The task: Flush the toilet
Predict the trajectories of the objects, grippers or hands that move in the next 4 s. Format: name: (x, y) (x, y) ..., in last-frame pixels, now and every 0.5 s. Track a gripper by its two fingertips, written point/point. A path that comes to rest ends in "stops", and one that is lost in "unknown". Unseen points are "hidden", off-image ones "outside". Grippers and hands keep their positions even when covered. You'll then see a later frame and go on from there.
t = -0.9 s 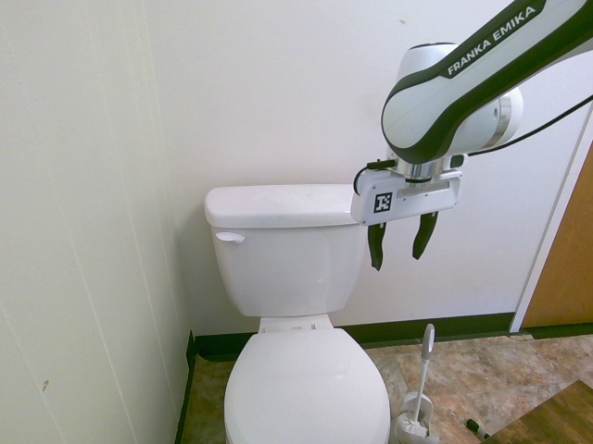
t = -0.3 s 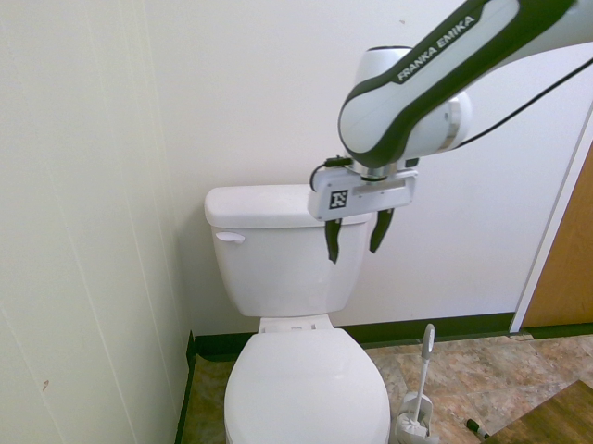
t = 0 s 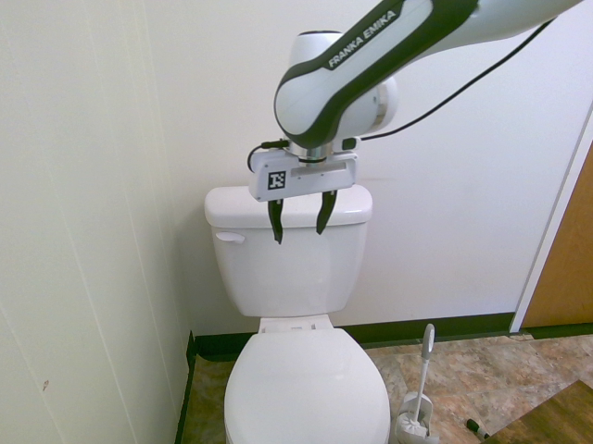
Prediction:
robot gripper: (279, 243)/(319, 234) (242, 227)/(281, 221) (228, 227)/(265, 220) (223, 230)/(249, 226) (218, 234)/(233, 231) (219, 235)/(227, 234) (220, 236)/(221, 236) (222, 246)/(224, 246) (221, 243)/(222, 243)

